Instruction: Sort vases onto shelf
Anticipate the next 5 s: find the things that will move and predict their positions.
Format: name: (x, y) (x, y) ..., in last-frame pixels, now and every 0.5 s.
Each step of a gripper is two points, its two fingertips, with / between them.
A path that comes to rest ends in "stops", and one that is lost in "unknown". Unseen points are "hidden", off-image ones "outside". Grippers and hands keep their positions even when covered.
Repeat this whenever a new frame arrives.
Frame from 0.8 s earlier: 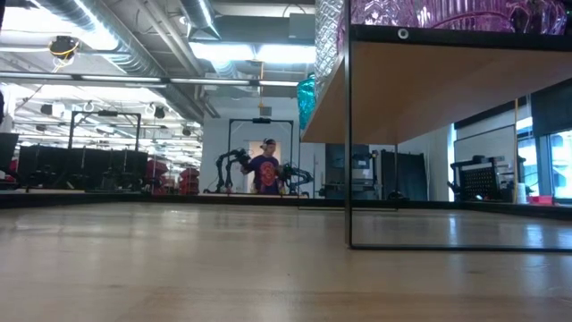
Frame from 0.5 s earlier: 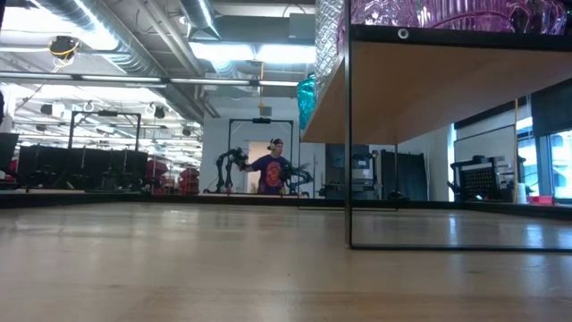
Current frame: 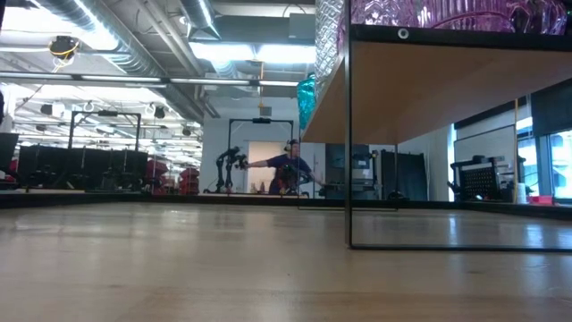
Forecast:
robot's left gripper: outside outside outside outside outside outside (176, 51)/(176, 51) (176, 100)/(176, 100) (140, 174)/(140, 174) (136, 182)/(136, 182) (136, 182)/(136, 182)
robot's right gripper: (429, 7)/(423, 26) (432, 1)/(421, 34) outside/(427, 7) outside outside outside (476, 12)/(476, 12) (461, 67)/(461, 67) (454, 96)/(454, 96) (452, 116)/(452, 116) (453, 115)/(453, 115)

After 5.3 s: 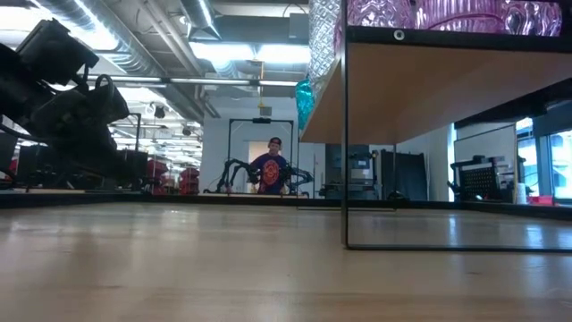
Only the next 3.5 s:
robot's right gripper: (459, 116)/(459, 116) (473, 146)/(473, 146) (478, 156)/(478, 156) (485, 162)/(485, 162) (500, 169)/(500, 169) stops

